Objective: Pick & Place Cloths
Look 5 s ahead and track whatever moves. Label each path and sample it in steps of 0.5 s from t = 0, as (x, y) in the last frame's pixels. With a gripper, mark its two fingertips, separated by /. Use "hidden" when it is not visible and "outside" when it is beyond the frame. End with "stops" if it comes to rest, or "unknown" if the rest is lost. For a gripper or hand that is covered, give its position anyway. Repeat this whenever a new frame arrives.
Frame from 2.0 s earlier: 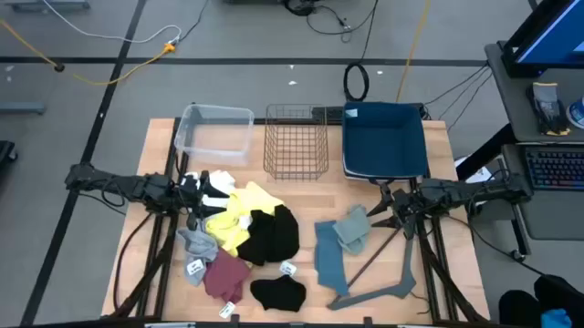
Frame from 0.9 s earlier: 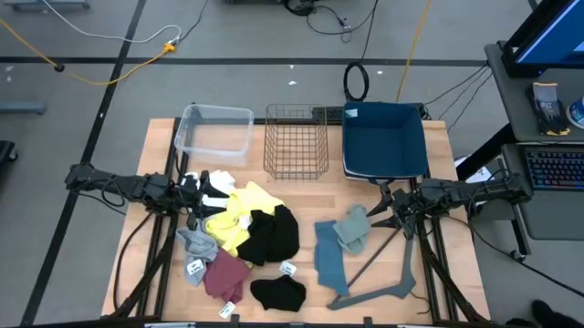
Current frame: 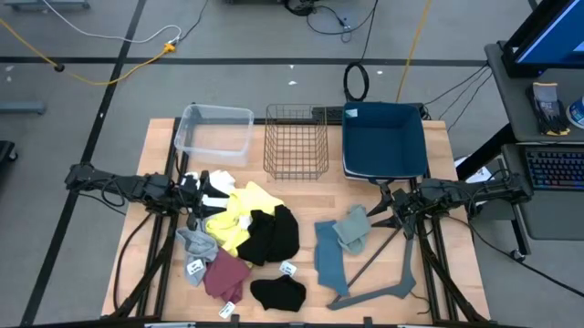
robot's left gripper: (230, 197)/(227, 210) (230, 197)/(227, 210) (230, 197)/(227, 210) (230, 187)/(229, 200) (228, 178)/(230, 191) stops
robot's right gripper: (371, 225)/(367, 217) (371, 225)/(367, 217) (371, 225)/(367, 217) (371, 225)/(367, 216) (373, 222)/(368, 212) (375, 219)/(370, 210) (371, 219)/(366, 211) (357, 213)/(355, 204) (337, 224)/(334, 213) (337, 229)/(336, 218) (358, 232)/(360, 223)

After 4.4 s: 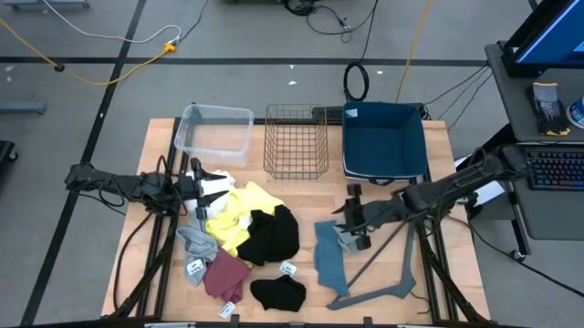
grey-green sock: (352, 229) (352, 229) (352, 229) (352, 229) (354, 228) (347, 234) (312, 219) (296, 212) (292, 212) stops
robot's left gripper: (228, 178)/(230, 191) (228, 178)/(230, 191) (228, 178)/(230, 191) (228, 178)/(229, 191) (228, 179)/(229, 191) (229, 181)/(228, 191) (232, 190)/(228, 203) (253, 199)/(249, 215) (290, 213)/(287, 231) (299, 195)/(302, 219) (298, 189)/(301, 214)
robot's right gripper: (334, 225)/(332, 215) (355, 234)/(357, 224) (362, 225)/(367, 217) (361, 221)/(366, 214) (365, 223)/(366, 222) (351, 223)/(351, 223) (319, 214)/(319, 214) (296, 203)/(296, 202) (292, 206)/(292, 206) (294, 214)/(294, 213) (295, 225)/(295, 224)

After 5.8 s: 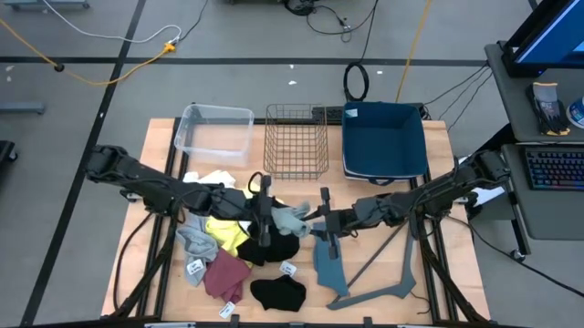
grey-green sock: (291, 220) (268, 183) (246, 143) (230, 121) (222, 124) (219, 133) (218, 138) (218, 142) stops
robot's left gripper: (297, 211)/(297, 211) (274, 181)/(274, 181) (237, 126)/(237, 127) (221, 107)/(221, 107) (221, 114)/(221, 114) (216, 129)/(217, 129) (213, 129)/(223, 133) (216, 128)/(229, 136) (216, 117)/(229, 128) (226, 119)/(236, 135) (230, 125)/(238, 142)
robot's right gripper: (297, 229)/(296, 222) (303, 224)/(303, 216) (309, 226)/(309, 218) (317, 229)/(317, 221) (317, 228)/(317, 221) (317, 228)/(316, 220) (324, 240)/(322, 233) (330, 251)/(325, 243) stops

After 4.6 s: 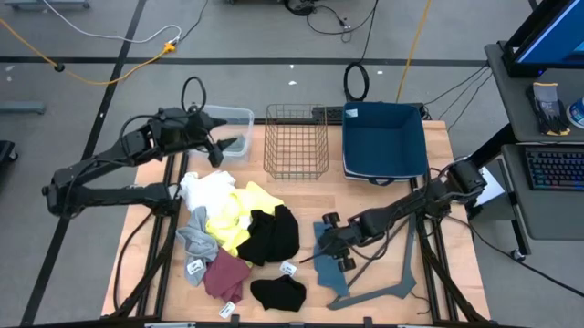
blue sock: (329, 257) (323, 258) (325, 252) (315, 237) (301, 224) (295, 219) (298, 214) (300, 210) (290, 199) (269, 170) (252, 155)
robot's left gripper: (228, 121)/(237, 138) (230, 125)/(239, 142) (232, 128)/(239, 145) (248, 155)/(250, 173) (279, 180)/(276, 200) (295, 201)/(290, 223) (307, 199)/(304, 220) (304, 212)/(303, 213) (292, 204)/(292, 206) (264, 155)/(264, 156) (228, 114)/(229, 114)
robot's right gripper: (326, 252)/(323, 244) (326, 249)/(325, 242) (324, 241)/(324, 240) (317, 229)/(317, 229) (308, 219)/(308, 219) (304, 209)/(304, 208) (300, 207)/(300, 207) (295, 211)/(295, 210) (300, 218)/(300, 210) (309, 218)/(309, 207) (320, 217)/(320, 208)

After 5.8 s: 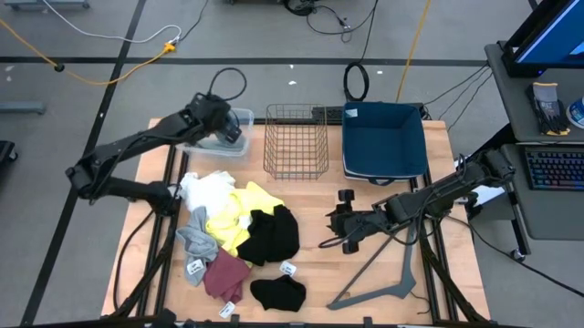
black sock: (278, 293) (278, 293) (278, 293) (278, 293) (278, 293) (278, 293) (278, 293) (278, 293) (277, 292) (276, 286) (281, 275)
robot's left gripper: (225, 115)/(226, 115) (228, 119)/(229, 121) (221, 120)/(231, 128) (222, 124)/(232, 135) (228, 147)/(232, 161) (232, 161)/(232, 177) (231, 156)/(233, 172) (231, 156)/(233, 171) (231, 155)/(233, 171) (231, 155)/(233, 171) (240, 168)/(241, 183)
robot's right gripper: (327, 225)/(326, 216) (327, 225)/(326, 217) (326, 226)/(325, 217) (317, 248)/(314, 239) (313, 278)/(310, 269) (297, 290)/(292, 276) (296, 289)/(293, 274) (297, 297)/(294, 281) (292, 295)/(289, 281) (294, 281)/(294, 275) (296, 284)/(296, 284)

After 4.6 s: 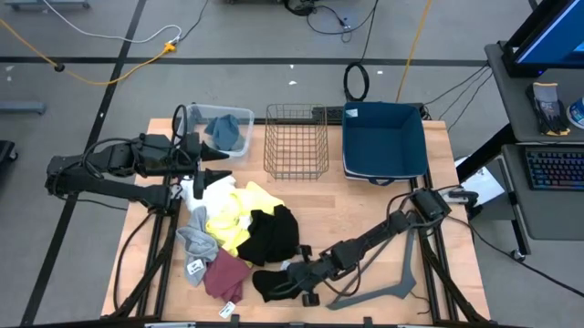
black sock: (276, 284) (281, 270) (277, 241) (275, 224) (275, 219) (264, 203) (247, 173) (217, 121) (206, 123) (206, 133) (206, 136)
robot's left gripper: (231, 155)/(233, 171) (244, 172)/(245, 189) (261, 199)/(254, 218) (275, 200)/(271, 219) (285, 201)/(283, 217) (278, 210)/(277, 211) (255, 161)/(256, 161) (224, 112)/(224, 112) (216, 108)/(216, 108) (212, 125)/(213, 125) (212, 129)/(215, 130)
robot's right gripper: (295, 279)/(295, 277) (294, 279)/(294, 279) (285, 231)/(285, 231) (277, 214)/(277, 214) (275, 216)/(275, 216) (285, 226)/(284, 220) (311, 242)/(310, 233) (325, 259)/(323, 249) (328, 264)/(326, 255) stops

